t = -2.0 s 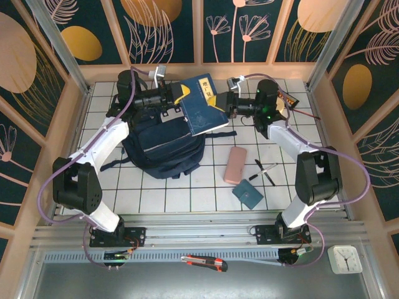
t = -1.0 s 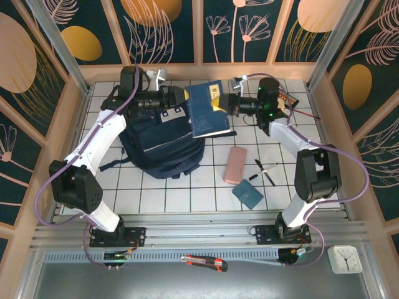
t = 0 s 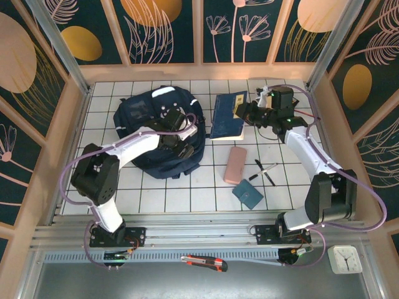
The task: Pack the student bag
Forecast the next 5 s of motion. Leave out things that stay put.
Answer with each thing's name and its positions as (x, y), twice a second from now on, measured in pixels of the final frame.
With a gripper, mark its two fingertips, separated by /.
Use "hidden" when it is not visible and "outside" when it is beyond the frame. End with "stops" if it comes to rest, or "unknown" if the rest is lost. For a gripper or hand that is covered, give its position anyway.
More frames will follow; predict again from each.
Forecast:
blue book with yellow label: (228, 116) (228, 116) (227, 122) (216, 132) (190, 129) (185, 128) (188, 129) (190, 131) hidden hidden hidden
navy backpack: (161, 131) (161, 131) (162, 128) (170, 130) (176, 130) (179, 128) (181, 127) (183, 128) (183, 133) stops
left gripper: (181, 157)/(190, 154) (183, 155)/(190, 152) (185, 139)/(187, 138) (186, 115)/(188, 114) (189, 109)/(192, 108) (191, 104)/(194, 102) (192, 101)/(195, 100) (192, 104)/(195, 101) (179, 125)/(182, 114) (156, 125)/(152, 116) (147, 130)/(138, 142)
right gripper: (234, 110)/(234, 113) (234, 111)/(234, 114) (233, 116)/(234, 120) (222, 127)/(223, 130) (198, 128)/(199, 131) (196, 129)/(198, 133) (206, 124)/(209, 133) (218, 116)/(224, 133) (224, 126)/(239, 142) (213, 131)/(235, 147) (211, 135)/(228, 145)

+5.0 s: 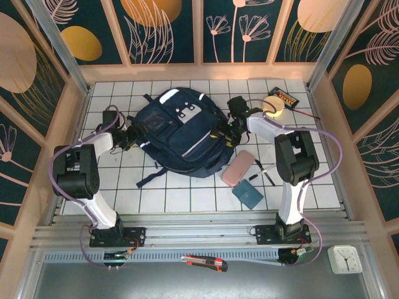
navy backpack: (183, 133) (186, 123) (188, 120) (188, 120) (188, 120) (191, 118) (194, 116) (197, 113) stops
left gripper: (147, 130)/(138, 142) (148, 137)/(140, 149) (152, 140)/(143, 153) (158, 145)/(151, 156) (159, 145)/(156, 152) (162, 140)/(161, 144) (167, 131)/(166, 135) (171, 123)/(170, 127) stops
right gripper: (211, 135)/(228, 145) (217, 112)/(231, 121) (220, 100)/(234, 114) (207, 121)/(214, 134) (188, 138)/(189, 149) (185, 136)/(185, 148) (184, 137)/(184, 149) (184, 138)/(184, 150) (186, 140)/(187, 148) (187, 140)/(188, 148) (192, 141)/(192, 150)

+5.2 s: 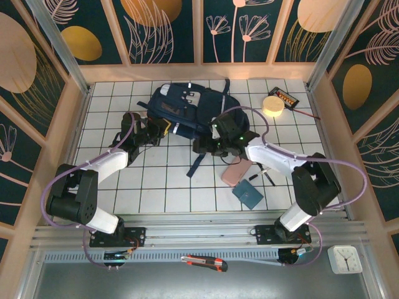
navy backpack: (197, 113) (198, 112) (199, 111) (200, 111) (201, 111) (202, 111) (198, 112) (189, 113) (182, 112) (174, 115) (173, 115)
left gripper: (171, 123)/(170, 126) (172, 114)/(171, 118) (173, 108)/(172, 112) (175, 108)/(174, 113) (176, 108)/(175, 113) (177, 110)/(176, 115) (171, 115)/(170, 119) (161, 117)/(160, 120) (150, 110)/(149, 115) (158, 123)/(153, 143) (165, 132)/(163, 148)
right gripper: (195, 141)/(194, 151) (191, 135)/(198, 145) (189, 130)/(201, 141) (190, 126)/(202, 137) (192, 127)/(201, 134) (197, 133)/(200, 136) (210, 140)/(211, 142) (217, 143)/(218, 146) (204, 141)/(204, 144) (181, 143)/(181, 146) (177, 145)/(178, 148)

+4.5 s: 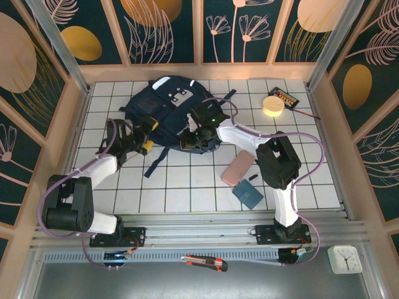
left gripper: (158, 123)/(153, 143) (165, 132)/(163, 148) (170, 141)/(170, 151) (170, 145)/(170, 149) (172, 145)/(172, 148) (166, 145)/(166, 148) (165, 144)/(165, 148) (165, 144)/(165, 148) (165, 144)/(165, 148) (165, 144)/(165, 148) (162, 141)/(162, 145)
right gripper: (181, 143)/(181, 146) (177, 145)/(178, 148) (174, 146)/(175, 149) (175, 149)/(176, 152) (186, 153)/(186, 156) (222, 137)/(223, 141) (192, 148)/(204, 152) (187, 151)/(198, 154) (188, 152)/(195, 155) (194, 154)/(197, 156) (198, 152)/(200, 154)

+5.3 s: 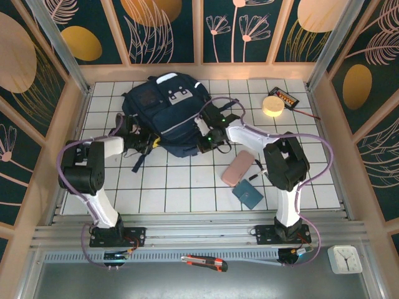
left gripper: (160, 138)/(159, 142) (148, 135)/(142, 156) (159, 151)/(156, 165) (159, 151)/(158, 156) (158, 147)/(157, 150) (152, 147)/(151, 151) stops
right gripper: (199, 149)/(201, 152) (168, 156)/(170, 158) (162, 160)/(164, 163) (175, 155)/(177, 157) (189, 142)/(191, 145) (202, 132)/(204, 135) (175, 153)/(183, 158) (176, 151)/(181, 154) (176, 149)/(179, 151) (187, 144)/(189, 147) (202, 129)/(203, 133)

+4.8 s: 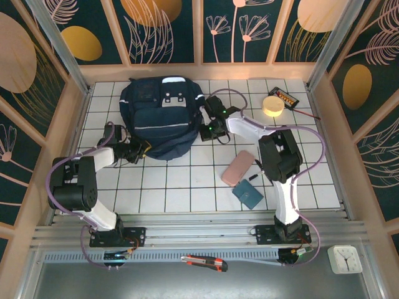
navy backpack: (162, 116) (162, 116) (163, 118) (164, 119) (163, 121) (162, 123) (162, 127) (161, 129) stops
left gripper: (152, 146)/(150, 149) (150, 145)/(149, 149) (165, 149)/(170, 147) (177, 152)/(187, 146) (177, 154)/(186, 150) (178, 157)/(184, 154) (176, 160)/(179, 158) (173, 162)/(176, 160) (172, 162)/(175, 160) stops
right gripper: (201, 136)/(202, 140) (204, 119)/(204, 122) (207, 119)/(207, 122) (209, 119)/(209, 122) (207, 119)/(208, 122) (207, 117)/(208, 120) (211, 110)/(214, 114) (206, 125)/(211, 131) (199, 141)/(206, 147) (201, 138)/(208, 144) (203, 134)/(211, 140)

